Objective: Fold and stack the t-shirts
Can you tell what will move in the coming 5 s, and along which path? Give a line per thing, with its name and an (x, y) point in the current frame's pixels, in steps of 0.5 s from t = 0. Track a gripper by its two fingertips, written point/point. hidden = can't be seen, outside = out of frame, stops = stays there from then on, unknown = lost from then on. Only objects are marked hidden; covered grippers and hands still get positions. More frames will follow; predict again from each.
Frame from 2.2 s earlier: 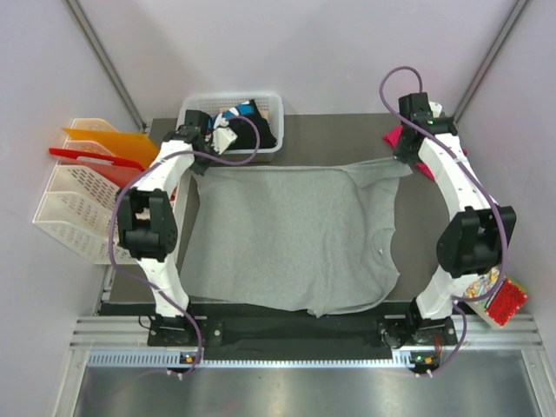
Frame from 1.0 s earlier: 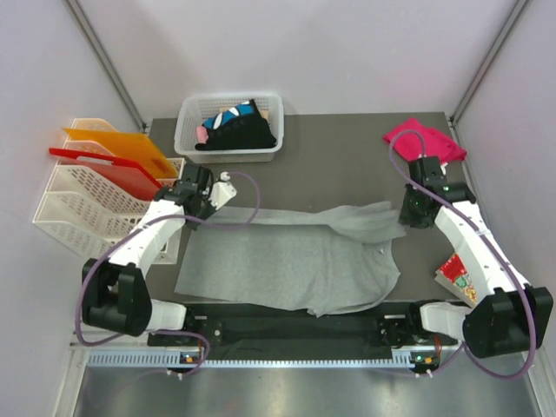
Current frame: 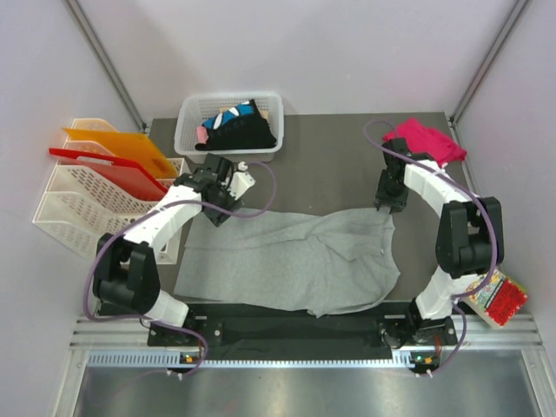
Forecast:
gray t-shirt: (291, 260) (291, 260) (292, 256) (294, 247) stops
robot's left gripper: (208, 206)/(220, 221) (213, 210)/(223, 223) (211, 207)/(221, 219) (208, 196)/(218, 207) (205, 203)/(217, 213) (206, 210)/(218, 220) stops
robot's right gripper: (380, 209)/(390, 212) (377, 220)/(385, 222) (381, 210)/(388, 212) (380, 175)/(390, 178) (384, 200)/(401, 206) (377, 225)/(391, 230) (374, 223)/(381, 226) (369, 232)/(382, 237) (375, 236)/(376, 236) (374, 234)/(377, 235) (368, 252)/(386, 258)

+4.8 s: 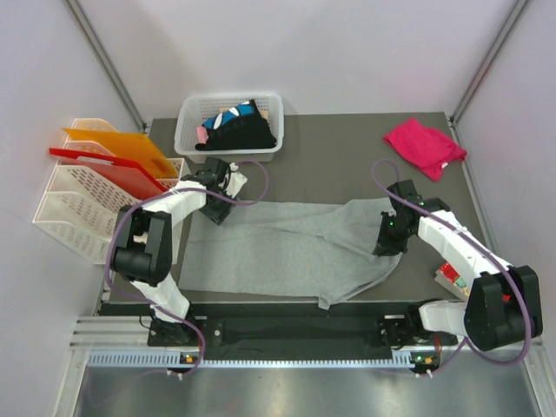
gray t-shirt: (292, 248) (292, 248) (292, 248) (295, 248) (296, 248) (296, 248) (297, 248) (298, 235) (298, 221) stops
robot's left gripper: (207, 212)/(219, 222) (207, 215)/(219, 224) (205, 215)/(217, 225) (196, 215)/(208, 224) (204, 196)/(217, 205) (211, 202)/(222, 210) (213, 206)/(224, 214) (211, 200)/(221, 207) (205, 194)/(217, 202) (203, 217)/(219, 229) (206, 243)/(219, 255)
robot's right gripper: (375, 253)/(378, 254) (363, 226)/(382, 232) (354, 209)/(370, 213) (376, 212)/(391, 218) (377, 203)/(394, 209) (379, 215)/(396, 220) (372, 211)/(388, 216) (369, 188)/(384, 193) (372, 162)/(388, 169) (368, 240)/(386, 244) (366, 265)/(382, 269)

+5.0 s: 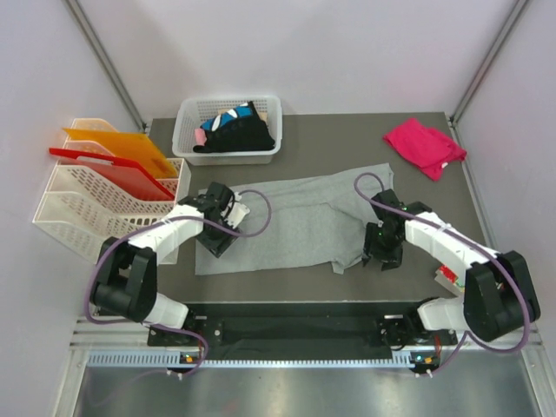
robot's left gripper: (206, 243)/(219, 256) (204, 248)/(217, 260) (205, 248)/(217, 260) (204, 248)/(217, 260) (204, 245)/(216, 258) (203, 242)/(215, 255) (203, 240)/(215, 253) (202, 240)/(215, 253) (198, 236)/(211, 250) (195, 250)/(207, 264) (194, 272)/(202, 283)
robot's right gripper: (365, 264)/(382, 268) (360, 255)/(374, 258) (366, 257)/(367, 257) (391, 268)/(394, 268) (383, 265)/(400, 271) (365, 277)/(382, 282) (367, 275)/(372, 276) (383, 273)/(383, 273) (393, 278)/(393, 278) (392, 277)/(392, 277) (388, 272)/(388, 272)

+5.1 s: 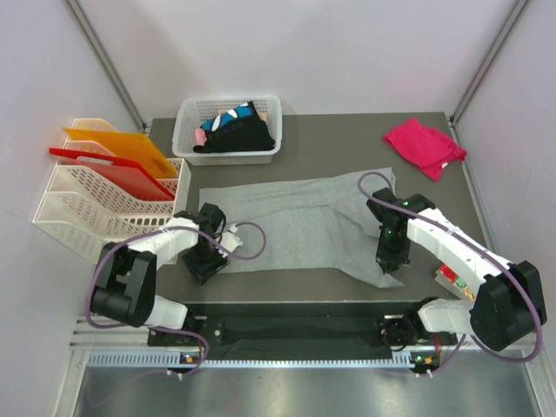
gray t-shirt: (303, 226) (303, 226) (303, 226) (303, 227) (303, 232) (301, 225) (307, 215) stops
robot's left gripper: (194, 273)/(202, 284) (193, 271)/(202, 282) (197, 269)/(203, 275) (201, 267)/(201, 267) (192, 264)/(192, 264) (191, 242)/(191, 242) (198, 208)/(198, 208) (198, 203)/(200, 206) (186, 190)/(203, 211) (212, 199)/(229, 222) (214, 204)/(230, 224)
robot's right gripper: (387, 271)/(388, 271) (386, 271)/(387, 271) (386, 271)/(386, 271) (389, 273)/(389, 273) (385, 282)/(386, 282) (376, 251)/(376, 251) (394, 239)/(395, 240) (387, 217)/(387, 217) (379, 197)/(392, 202) (362, 215)/(376, 218) (356, 226)/(367, 228)

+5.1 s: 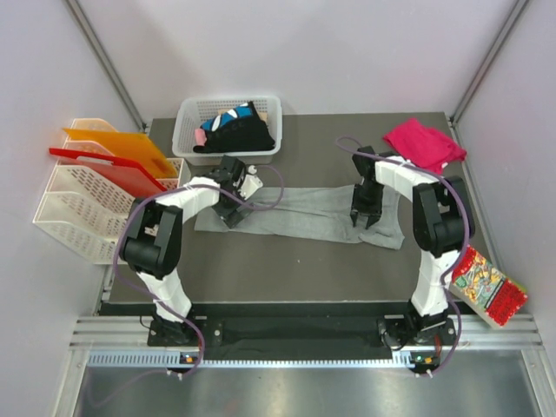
robot's left gripper: (213, 204)/(230, 225) (203, 213)/(221, 233) (200, 203)/(220, 224) (208, 206)/(227, 225) (207, 214)/(225, 232) (208, 248)/(225, 265) (219, 214)/(238, 231) (215, 230)/(234, 245) (216, 233)/(233, 248) (227, 262)/(238, 273) (220, 217)/(239, 231)
robot's right gripper: (357, 225)/(367, 227) (358, 220)/(368, 222) (359, 198)/(372, 200) (358, 207)/(369, 209) (360, 205)/(371, 208) (362, 205)/(371, 207) (368, 198)/(378, 201) (369, 200)/(379, 203) (379, 198)/(389, 201) (381, 197)/(391, 200) (358, 193)/(369, 194)

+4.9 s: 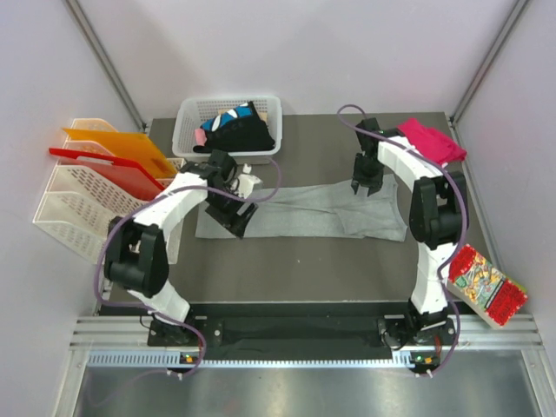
robot's left gripper: (226, 224)/(242, 238) (211, 211)/(230, 224) (213, 210)/(231, 224) (226, 215)/(239, 234) (244, 229)/(252, 250) (243, 241)/(259, 254) (213, 230)/(236, 234) (208, 236)/(233, 237) (209, 239)/(234, 236) (209, 238)/(228, 235) (210, 237)/(222, 234)
robot's right gripper: (358, 193)/(369, 194) (360, 206)/(371, 207) (364, 206)/(374, 208) (367, 194)/(378, 195) (378, 185)/(388, 187) (372, 183)/(383, 185) (366, 187)/(378, 188) (365, 194)/(378, 194) (365, 194)/(377, 194) (364, 195)/(376, 195) (362, 198)/(373, 198)

